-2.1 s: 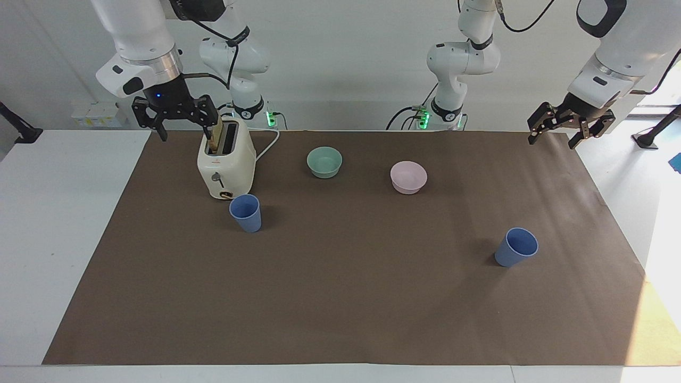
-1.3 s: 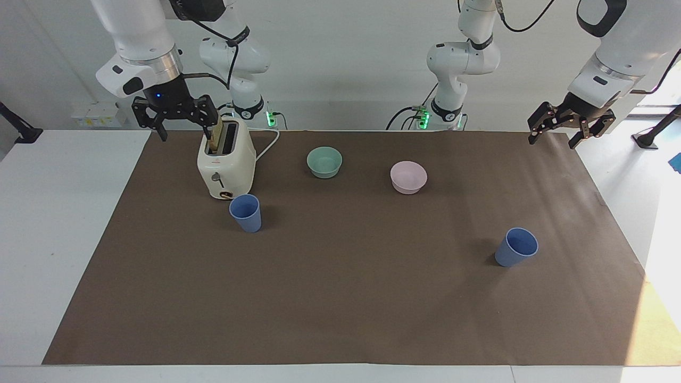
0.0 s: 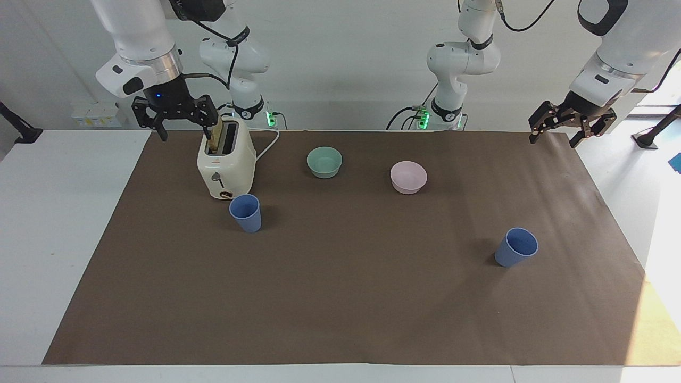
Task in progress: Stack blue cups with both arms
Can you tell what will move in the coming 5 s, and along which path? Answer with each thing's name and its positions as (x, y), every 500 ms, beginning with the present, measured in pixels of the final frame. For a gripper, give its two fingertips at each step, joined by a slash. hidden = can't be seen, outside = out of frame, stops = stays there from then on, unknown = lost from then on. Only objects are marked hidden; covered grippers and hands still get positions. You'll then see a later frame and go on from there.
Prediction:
blue cup: (516, 247) (516, 247) (516, 247) (516, 247) (516, 247) (516, 247) (516, 247) (516, 247) (516, 247) (514, 247) (490, 245)
robot's left gripper: (535, 141)/(572, 144) (535, 141)/(573, 144) (535, 141)/(573, 144) (535, 141)/(573, 144) (541, 148)/(580, 151) (545, 182)/(584, 184) (540, 217)/(576, 219) (535, 234)/(568, 236) (529, 244)/(550, 245) (525, 245)/(538, 246) (526, 246)/(528, 246)

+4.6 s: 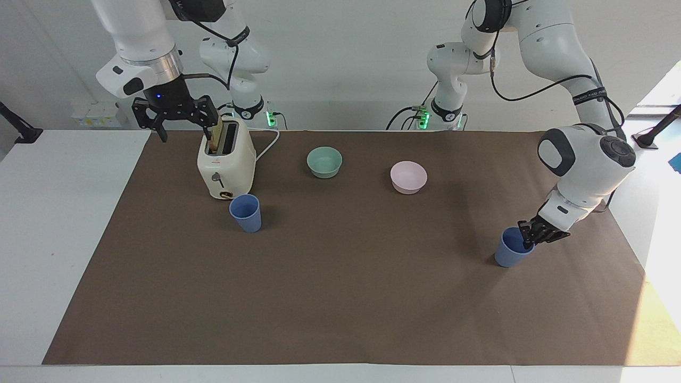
blue cup: (513, 247) (482, 245) (439, 240) (371, 223) (364, 220) stops
robot's left gripper: (527, 246)/(532, 246) (516, 246)/(518, 246) (427, 234)/(428, 235) (379, 222)/(380, 222) (374, 222)/(393, 223) (411, 213)/(443, 215) (484, 177)/(520, 182) (530, 163)/(568, 168) (530, 158)/(568, 162) stops
robot's right gripper: (166, 139)/(207, 137) (167, 139)/(207, 137) (167, 139)/(207, 138) (167, 139)/(207, 138) (167, 139)/(208, 138) (166, 145)/(206, 144) (185, 186)/(220, 184) (209, 209)/(241, 205) (215, 212)/(244, 208) (226, 213)/(236, 212) (234, 206)/(236, 206)

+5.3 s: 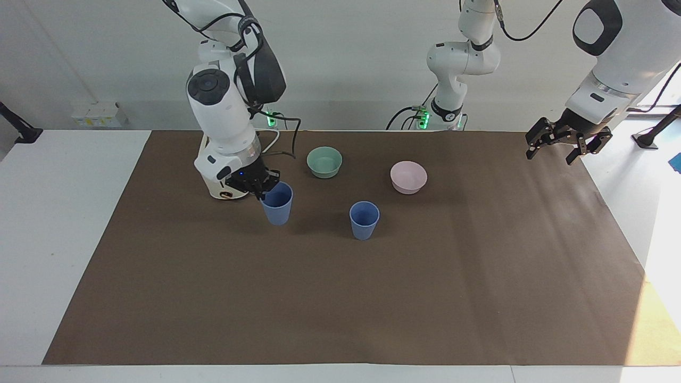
blue cup: (277, 203) (336, 193) (359, 195) (371, 201) (370, 204) (367, 203) (364, 211) stops
robot's right gripper: (258, 199)/(259, 199) (318, 185)/(320, 185) (350, 188)/(352, 188) (354, 200)/(355, 200) (353, 196)/(354, 196) (350, 196)/(351, 196) (349, 200)/(351, 199) (325, 195)/(352, 195) (234, 159)/(273, 159) (161, 136)/(203, 134) (165, 139)/(206, 136)

